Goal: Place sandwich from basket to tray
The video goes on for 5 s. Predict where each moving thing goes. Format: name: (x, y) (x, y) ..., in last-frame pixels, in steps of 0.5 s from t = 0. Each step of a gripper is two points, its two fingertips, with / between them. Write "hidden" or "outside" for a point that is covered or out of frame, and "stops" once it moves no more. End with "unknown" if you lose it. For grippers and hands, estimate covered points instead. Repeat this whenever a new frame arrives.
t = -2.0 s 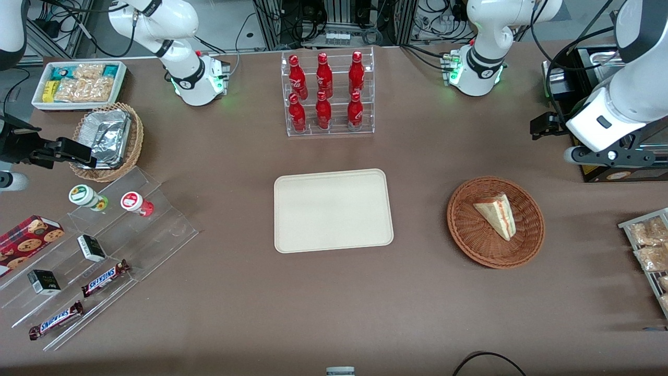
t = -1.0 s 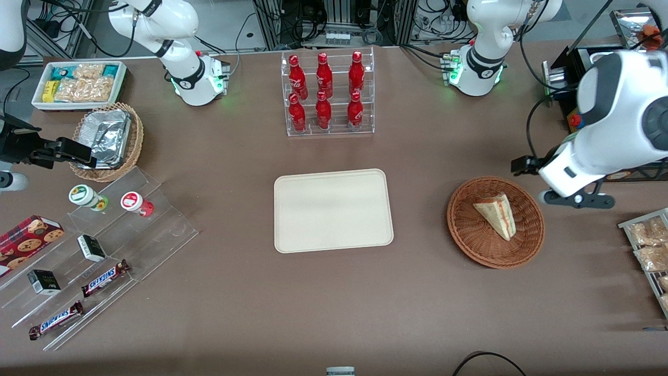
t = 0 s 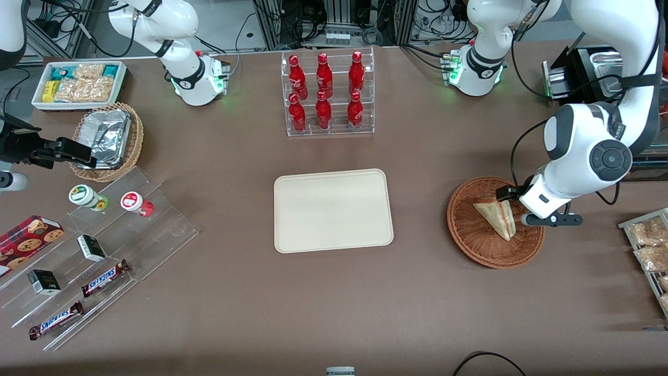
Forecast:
triangular sandwich: (498, 215) (498, 215) (498, 215) (498, 215) (498, 215) (498, 215) (500, 214) (502, 212) (473, 211) (439, 210) (381, 208)
gripper: (501, 199)/(533, 199) (496, 207)/(525, 198) (495, 216)/(519, 201) (485, 212)/(508, 196) (488, 208)/(511, 192) (485, 214)/(506, 198) (485, 213)/(503, 200) (495, 205)/(502, 200) (495, 203)/(499, 200) (444, 196)/(449, 195) (371, 190)/(376, 190)

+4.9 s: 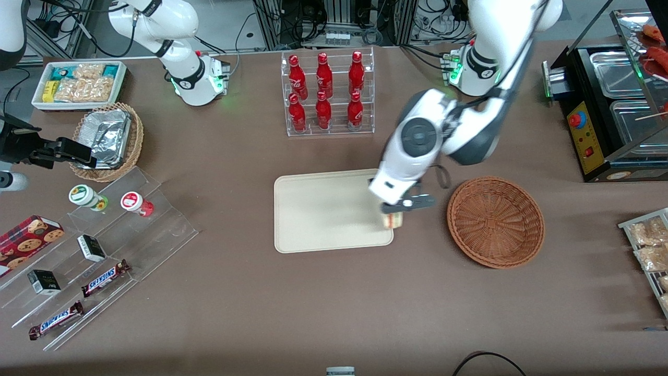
triangular sandwich: (391, 208) (349, 207) (338, 210) stops
gripper: (386, 190)/(391, 190) (344, 192)/(348, 191) (335, 196)/(340, 196) (337, 201)/(341, 200) (328, 200)/(340, 198) (318, 200)/(346, 194) (344, 203)/(377, 203) (410, 208)/(445, 213) (486, 194)/(525, 201) (511, 178)/(552, 183) (534, 163)/(576, 165)

